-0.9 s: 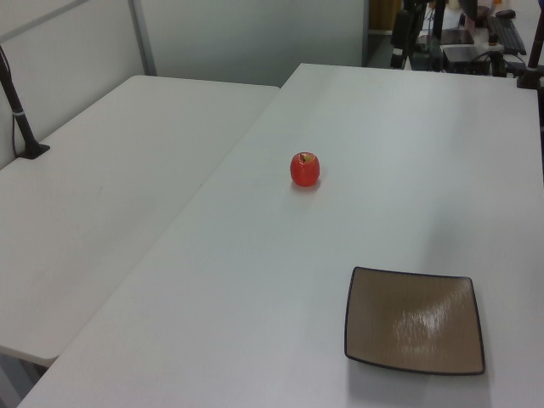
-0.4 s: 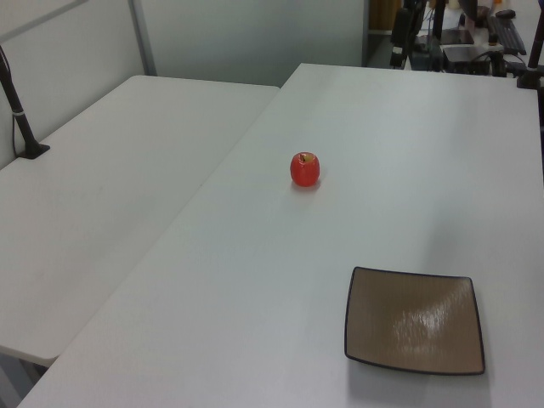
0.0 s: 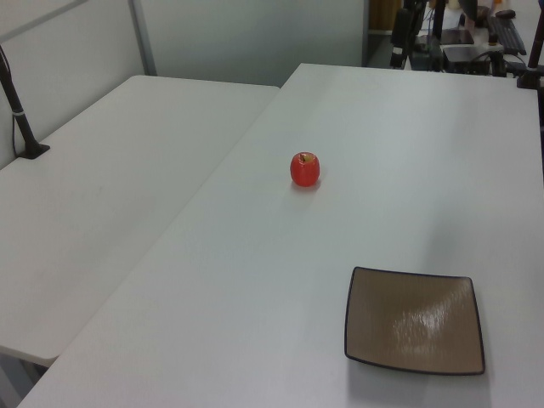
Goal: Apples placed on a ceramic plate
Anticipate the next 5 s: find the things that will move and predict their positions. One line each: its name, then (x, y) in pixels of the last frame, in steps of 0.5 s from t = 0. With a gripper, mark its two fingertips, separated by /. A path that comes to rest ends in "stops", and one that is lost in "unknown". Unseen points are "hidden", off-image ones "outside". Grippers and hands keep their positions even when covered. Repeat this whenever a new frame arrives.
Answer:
red apple: (305, 169) (305, 169) (305, 169) (305, 169) (305, 169) (305, 169) (305, 169) (304, 169) (300, 144) (331, 95) (388, 80)
gripper: (406, 56)/(395, 67) (404, 64)/(394, 76) (375, 59)/(364, 71) (329, 86)/(316, 100) (308, 120)/(295, 136) (307, 148)/(296, 167) (309, 156)/(300, 177) (307, 160)/(300, 177) (302, 141)/(295, 158) (331, 86)/(323, 101) (390, 71)/(387, 85)

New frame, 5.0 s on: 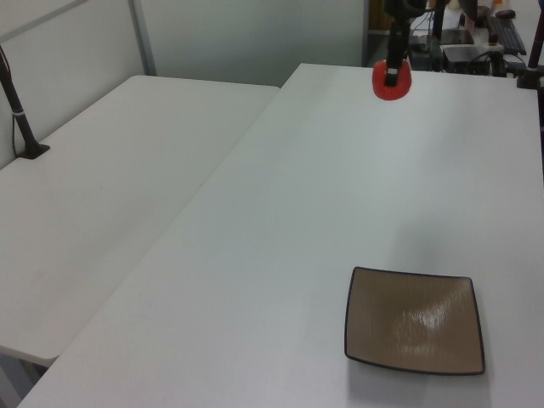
red apple: (392, 80) (419, 118) (444, 199) (426, 269) (406, 306) (403, 315) stops
gripper: (392, 72)/(389, 86) (414, 101)/(419, 117) (441, 183)/(457, 207) (418, 259)/(430, 287) (400, 294)/(407, 325) (398, 296)/(405, 332) (393, 267)/(397, 305) (402, 145)/(391, 171) (413, 59)/(390, 70) (411, 47)/(400, 60) (410, 63)/(405, 78)

